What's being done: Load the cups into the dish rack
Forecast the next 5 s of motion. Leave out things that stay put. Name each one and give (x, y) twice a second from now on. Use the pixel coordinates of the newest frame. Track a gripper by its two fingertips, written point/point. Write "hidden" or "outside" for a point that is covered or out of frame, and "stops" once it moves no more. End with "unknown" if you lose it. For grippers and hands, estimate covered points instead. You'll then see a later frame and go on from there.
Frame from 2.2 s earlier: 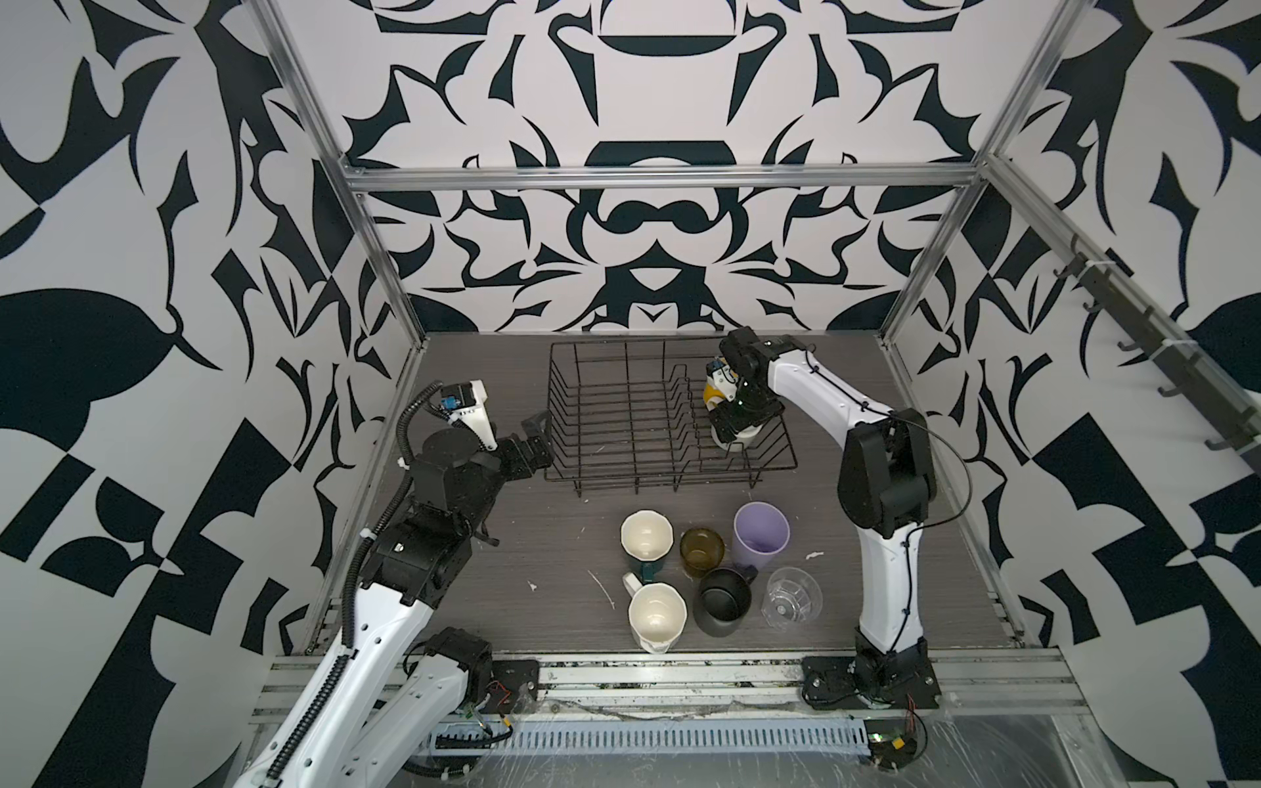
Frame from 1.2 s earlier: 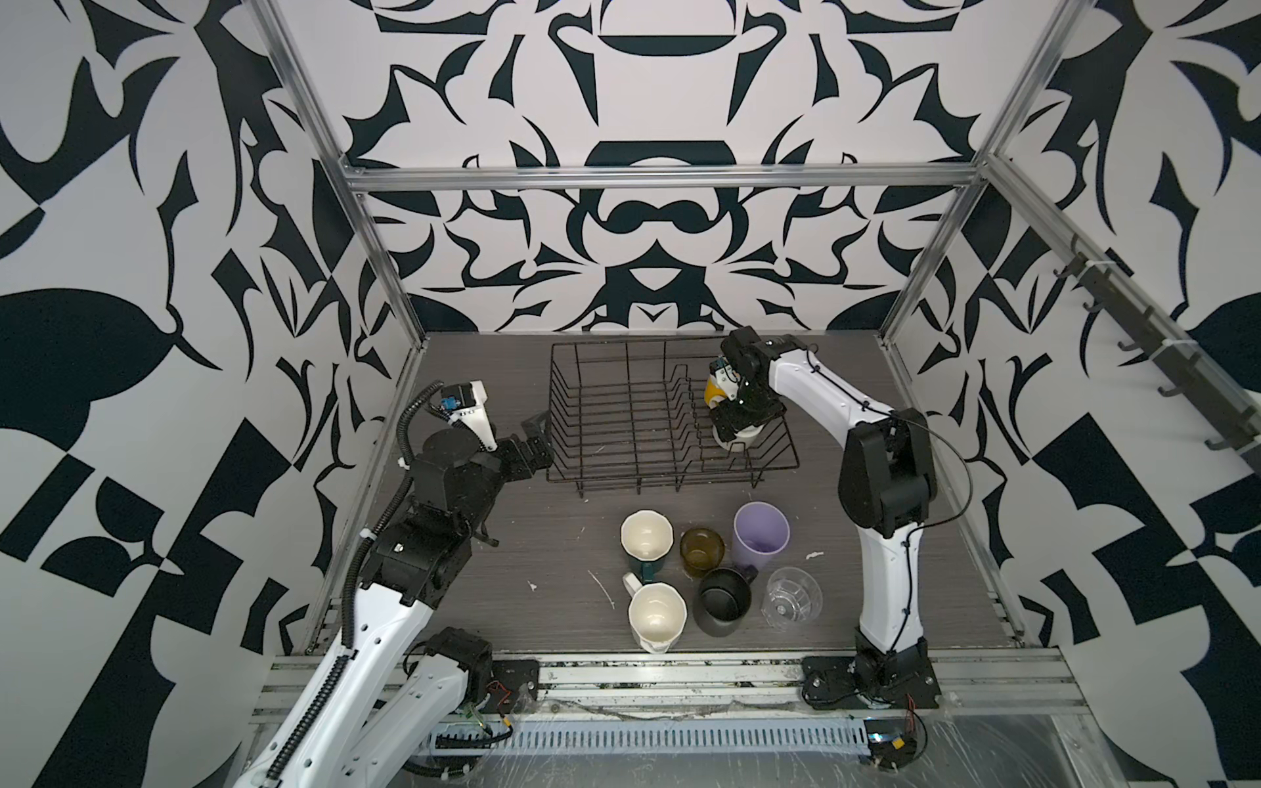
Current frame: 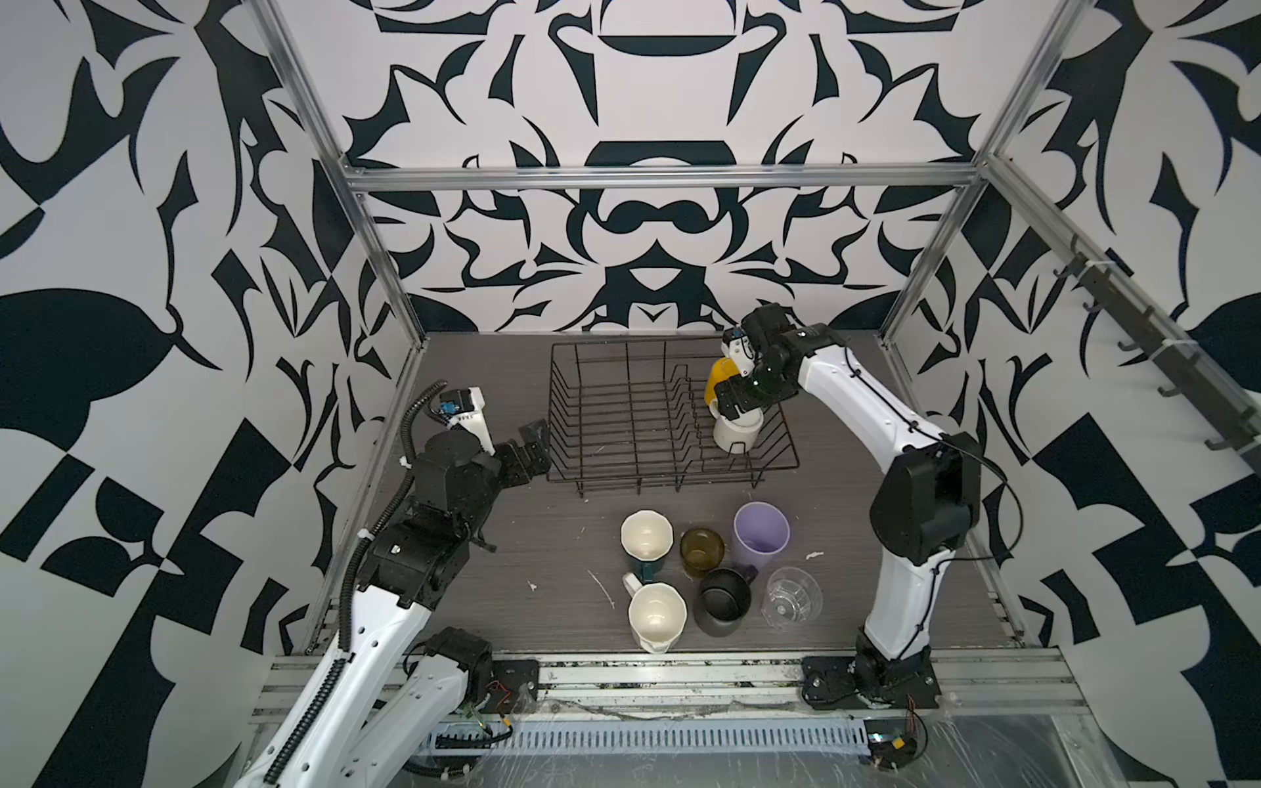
large white mug: (656, 617) (656, 617) (656, 617) (656, 617) (656, 617) (656, 617) (656, 617) (656, 617) (647, 617) (592, 602) (528, 556)
robot's left gripper: (489, 436)/(542, 423) (512, 452)/(554, 440) (564, 491)/(599, 482) (600, 552)/(638, 551) (613, 595)/(654, 600) (622, 606)/(657, 611) (631, 612)/(658, 616) (633, 613)/(644, 614) (626, 615)/(630, 616) (584, 605)/(588, 605) (497, 557)/(501, 556)

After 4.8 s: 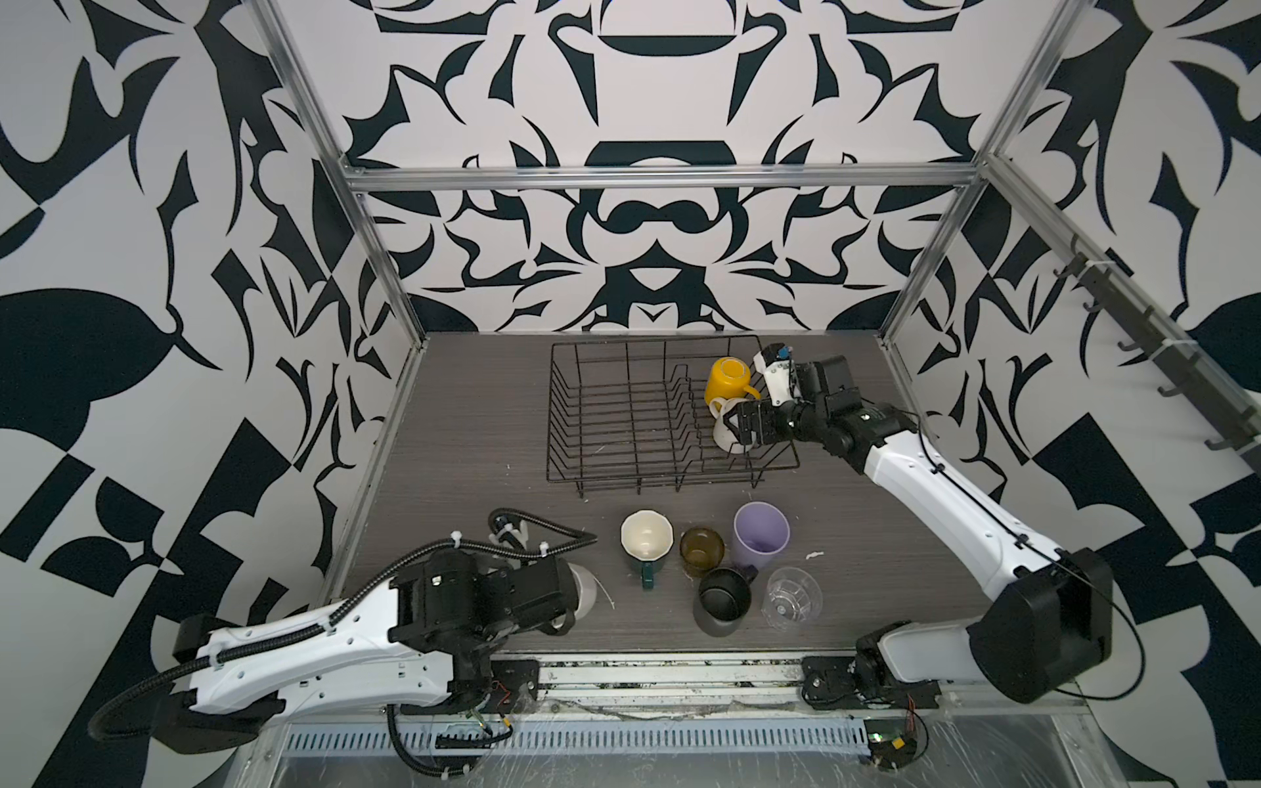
large white mug: (562, 593) (497, 514) (551, 465) (591, 427) (615, 394) (631, 378) (637, 386) (642, 394) stops
robot's left gripper: (534, 594)/(539, 593) (467, 520)/(470, 519) (519, 466)/(523, 466) (549, 414)/(553, 413) (581, 372)/(583, 371) (614, 388)/(616, 389) (622, 386)/(623, 387) stops
robot's right gripper: (726, 419)/(765, 412) (714, 411)/(749, 406) (704, 399)/(733, 396) (710, 398)/(739, 396) (715, 398)/(736, 388) (719, 397)/(727, 379) (715, 395)/(719, 387) (700, 393)/(706, 389) (677, 393)/(682, 386) (650, 406)/(654, 397) (640, 405)/(643, 397)

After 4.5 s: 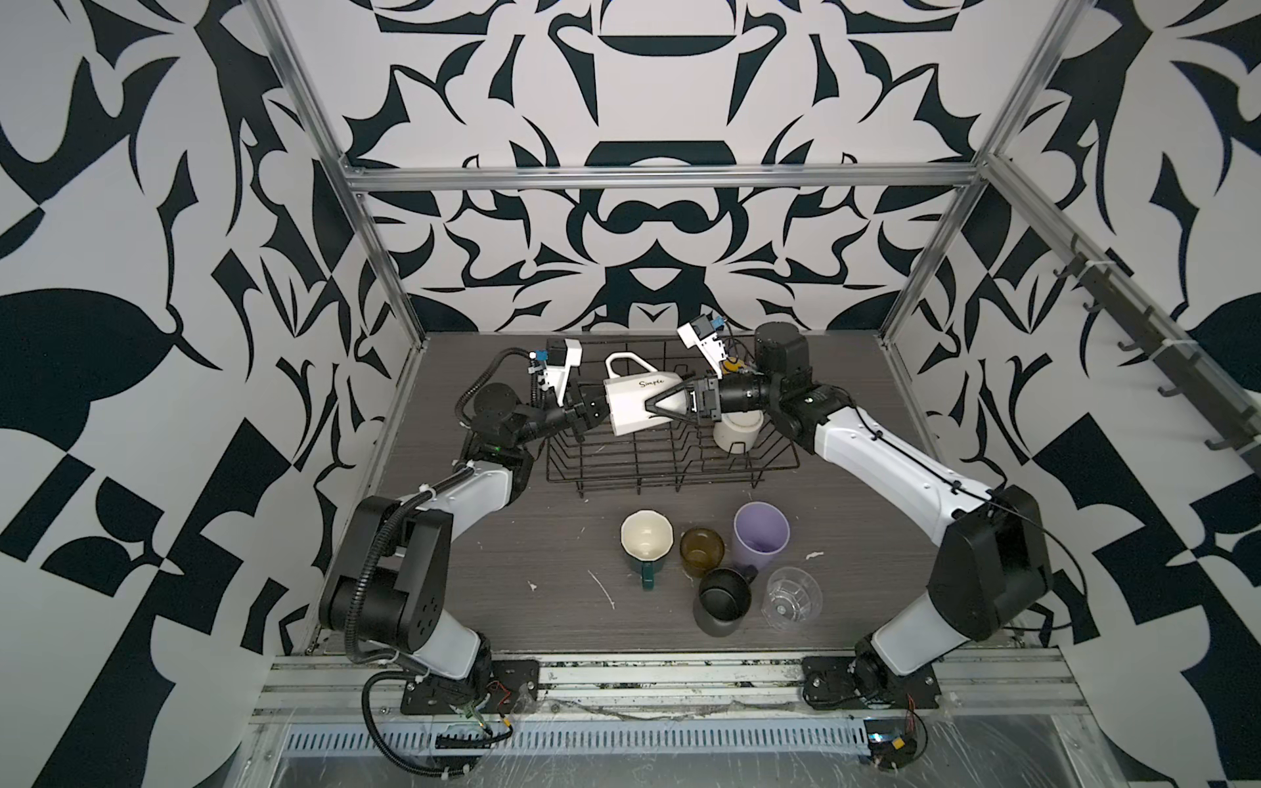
large white mug: (642, 398) (640, 397) (638, 396) (638, 394) (642, 396) (673, 388) (703, 380) (712, 372) (704, 364) (700, 364) (695, 371)
robot's left gripper: (627, 384)/(629, 386) (628, 384)/(629, 387) (628, 383)/(629, 385) (627, 380)/(628, 383) (618, 361)/(630, 381) (598, 355)/(627, 389) (542, 349)/(589, 364) (481, 358)/(539, 357) (445, 383)/(509, 382) stops
robot's right gripper: (650, 406)/(654, 397) (640, 405)/(643, 397) (640, 403)/(641, 396) (639, 399)/(642, 393) (641, 399)/(648, 394) (670, 385)/(678, 380) (700, 380)/(723, 375) (704, 371)/(738, 362) (687, 362)/(723, 348) (683, 361)/(717, 346) (677, 372)/(709, 357)

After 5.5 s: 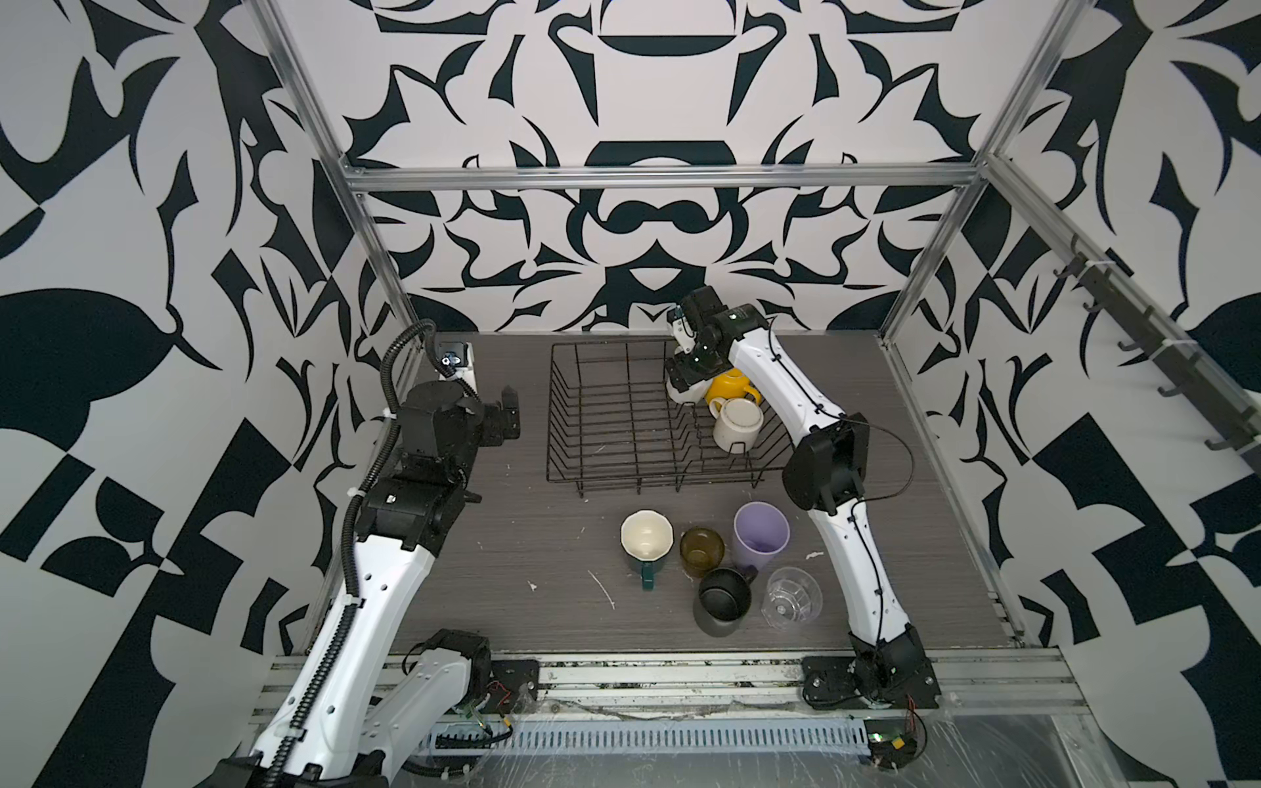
robot's left gripper: (443, 390)/(506, 389) (445, 390)/(507, 389) (445, 390)/(508, 390) (448, 390)/(510, 390) (449, 390)/(510, 390) (449, 390)/(510, 390) (449, 391)/(510, 391) (457, 412)/(513, 407) (528, 467)/(567, 460) (587, 519)/(626, 517) (607, 523)/(644, 521)
robot's right gripper: (674, 382)/(705, 367) (673, 384)/(704, 368) (667, 391)/(694, 369) (668, 392)/(693, 369) (667, 396)/(693, 374) (665, 398)/(697, 372) (666, 376)/(703, 352) (692, 385)/(735, 369) (709, 401)/(752, 390) (711, 408)/(753, 397) (715, 413)/(758, 402)

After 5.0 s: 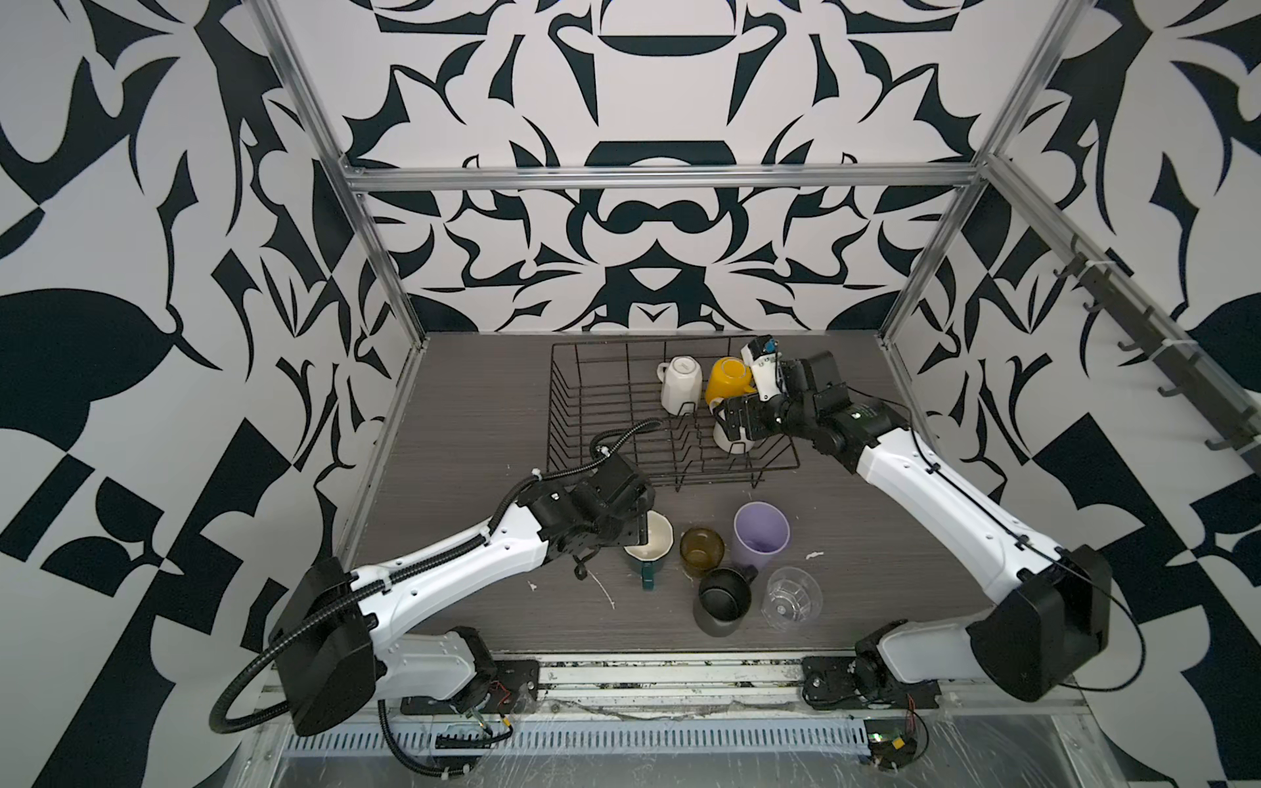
teal mug with cream interior: (646, 544) (640, 546) (634, 548) (628, 550) (618, 516) (627, 480) (647, 469) (652, 462) (651, 455) (650, 449) (650, 445)
robot's left gripper: (607, 523)/(644, 521) (617, 531)/(645, 531) (624, 535)/(632, 535) (607, 543)/(611, 543) (594, 495)/(598, 497) (613, 461)/(616, 462) (630, 446)/(632, 448) (634, 439)/(636, 441) (631, 431)/(633, 433) stops
robot's right gripper: (715, 413)/(758, 402) (717, 418)/(760, 407) (717, 420)/(760, 408) (716, 421)/(759, 410) (697, 416)/(734, 407) (682, 413)/(702, 407) (675, 421)/(683, 419) (659, 433)/(662, 432) (653, 438)/(653, 437) (653, 436)/(653, 436) (647, 445)/(645, 442)

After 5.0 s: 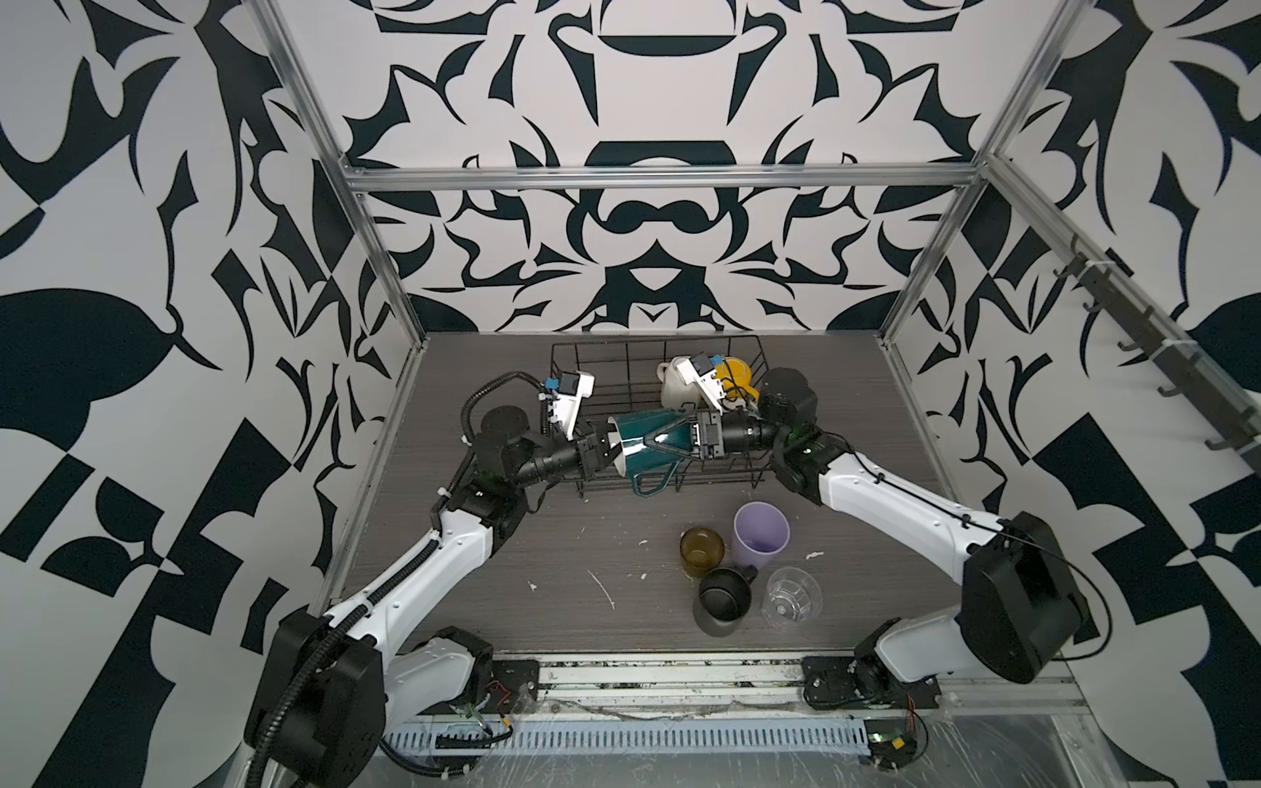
teal mug with cream interior: (650, 445) (652, 443) (651, 444) (652, 442) (670, 435) (687, 428) (705, 420) (719, 413) (716, 411) (710, 415) (707, 418)
robot's left gripper: (638, 427)/(640, 428) (641, 426)/(642, 427) (638, 421)/(643, 425) (626, 409)/(645, 424) (592, 392)/(627, 408) (554, 391)/(598, 398) (533, 396)/(582, 400) (526, 398)/(577, 401) (519, 405)/(570, 407) stops
robot's right gripper: (647, 445)/(645, 442) (649, 445)/(644, 442) (645, 445)/(643, 443) (647, 445)/(646, 442) (664, 436)/(671, 434) (690, 431)/(710, 426) (705, 417)/(737, 407) (705, 421)/(741, 405) (700, 417)/(735, 397) (692, 420)/(724, 398) (687, 429)/(718, 406)

